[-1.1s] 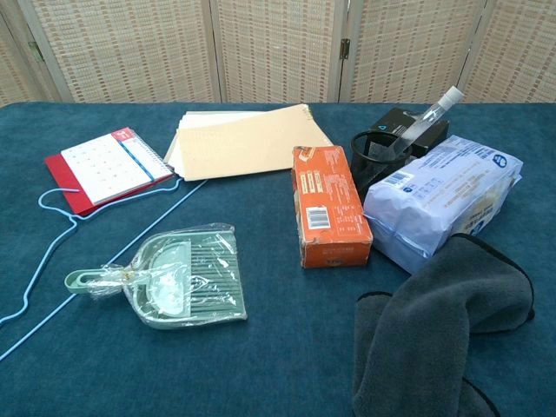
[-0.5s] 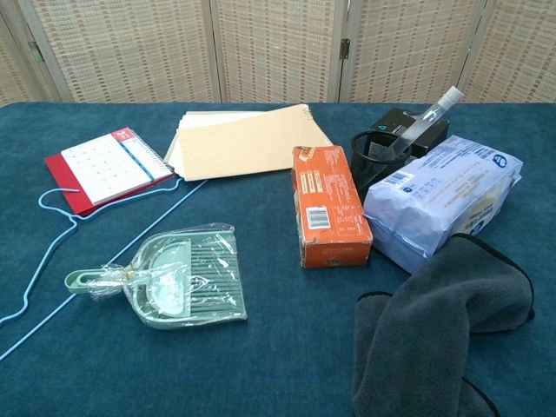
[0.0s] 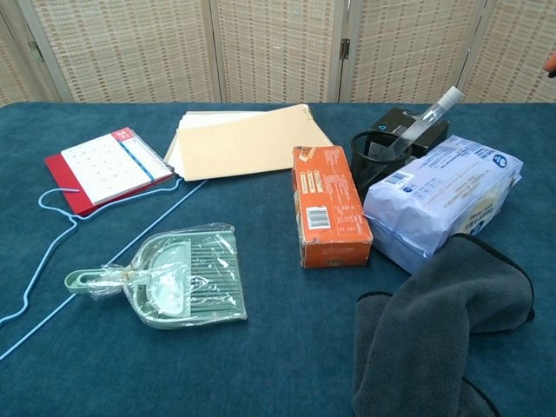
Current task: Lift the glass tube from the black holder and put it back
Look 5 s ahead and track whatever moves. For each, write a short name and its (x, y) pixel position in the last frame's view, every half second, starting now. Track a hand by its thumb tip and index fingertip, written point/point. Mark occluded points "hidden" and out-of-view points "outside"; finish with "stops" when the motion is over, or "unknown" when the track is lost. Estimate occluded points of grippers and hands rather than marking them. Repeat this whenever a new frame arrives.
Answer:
glass test tube with white cap: (409, 137) (409, 137) (409, 137) (409, 137) (410, 130) (416, 100) (436, 40) (468, 33) (477, 24) (486, 27) (485, 27)
five-fingered robot hand: (554, 104)/(545, 68) (487, 115)/(472, 86) (434, 129)/(425, 110) (421, 132)/(418, 118) (421, 121)/(418, 109) (427, 88)/(420, 72) (469, 6)/(463, 0) (496, 7)/(491, 0) (507, 0)/(501, 0) stops

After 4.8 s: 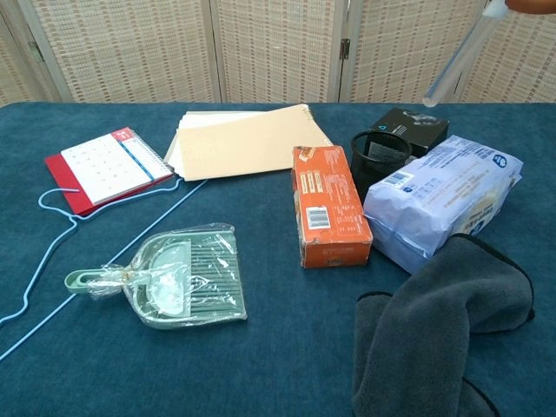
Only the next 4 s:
glass test tube with white cap: (482, 29) (489, 25) (497, 32) (479, 21) (442, 44) (417, 76) (402, 108) (396, 129) (407, 129)
five-fingered robot hand: (507, 2)/(502, 0) (516, 0)/(511, 0) (518, 5)/(513, 0) (506, 1)/(500, 0) (460, 18)/(457, 9) (425, 52)/(426, 38) (405, 92)/(406, 77) (403, 111)/(400, 93) (436, 93)/(421, 52)

